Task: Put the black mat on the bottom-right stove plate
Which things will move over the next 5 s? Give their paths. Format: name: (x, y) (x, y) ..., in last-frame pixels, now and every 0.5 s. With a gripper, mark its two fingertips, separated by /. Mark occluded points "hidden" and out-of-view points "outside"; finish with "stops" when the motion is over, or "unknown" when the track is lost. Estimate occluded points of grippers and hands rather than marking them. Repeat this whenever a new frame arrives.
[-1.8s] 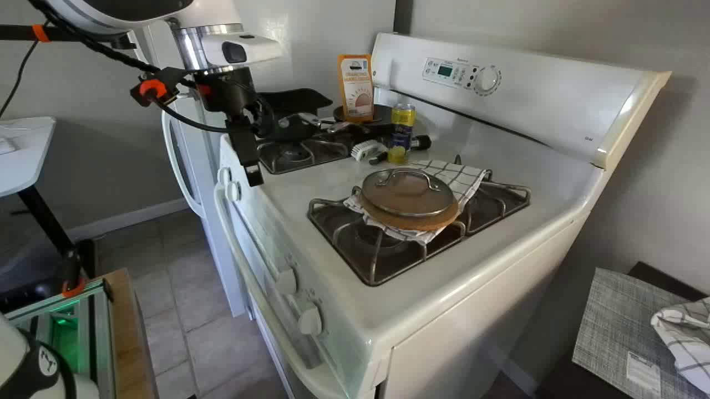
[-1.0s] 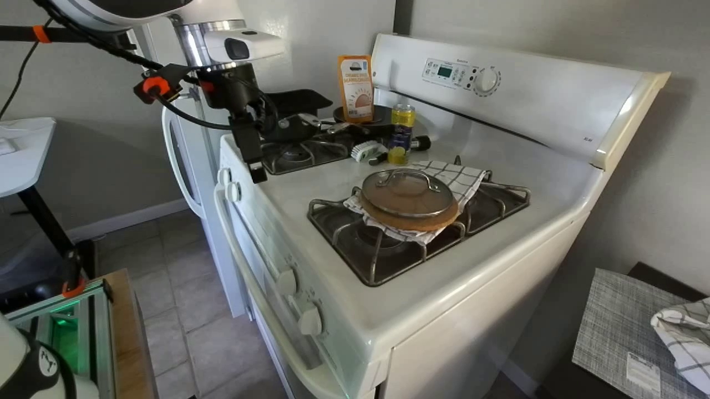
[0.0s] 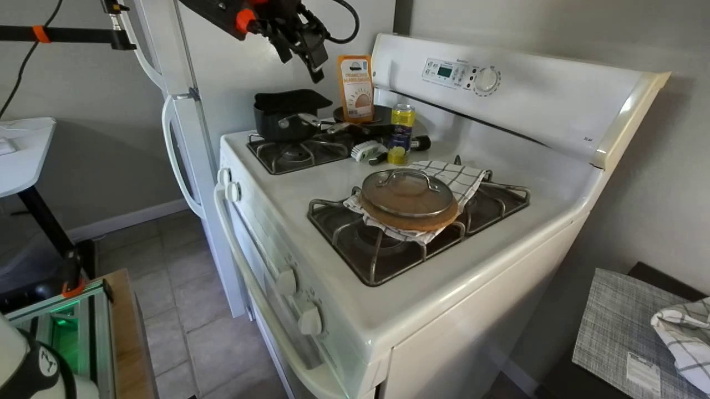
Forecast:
gripper: (319, 82)/(290, 64) (313, 71)/(282, 52) (317, 76)/(288, 51) (329, 83)/(301, 55) (326, 98)/(297, 68) (329, 92)/(300, 60) (336, 96)/(309, 67) (340, 93)/(315, 68) (334, 89)/(309, 65) (334, 97)/(311, 73) (333, 107)/(310, 83)

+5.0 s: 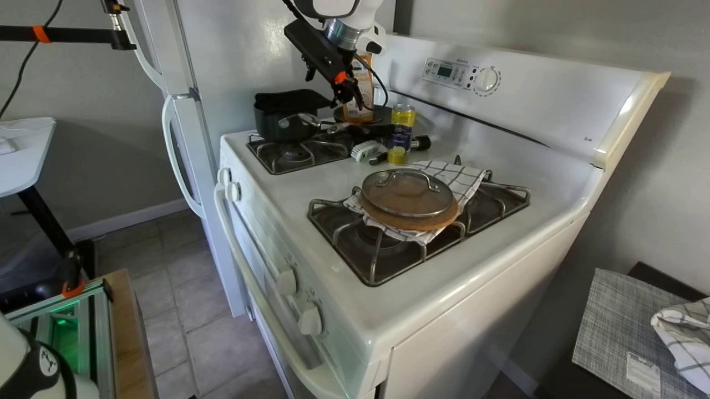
black quilted mat: (293, 102) (293, 102) (297, 101) (301, 99) (319, 84) (361, 64) (406, 59) (421, 58) (461, 81) (474, 94) (482, 105)
orange and white package: (356, 88) (356, 88) (357, 88) (357, 88) (359, 88) (371, 94) (385, 107) stops
gripper: (333, 107)/(310, 83) (336, 114)/(313, 90) (331, 114)/(315, 96) (322, 107)/(319, 104) (331, 77)/(329, 74) (376, 35)/(374, 32) (424, 24)/(422, 21) (435, 22)/(433, 19) (480, 48)/(478, 45) (503, 75)/(502, 71) (508, 77)/(508, 73)

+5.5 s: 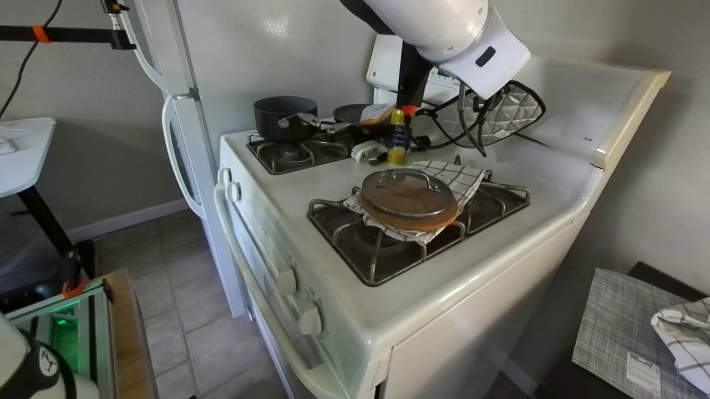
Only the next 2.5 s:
black quilted mat: (489, 115) (472, 136) (477, 164) (484, 178) stops
gripper: (502, 92)/(502, 88) (482, 122)/(483, 119) (489, 171)/(490, 168) (502, 185)/(509, 160) (484, 122)/(484, 77) (464, 66)/(455, 20)

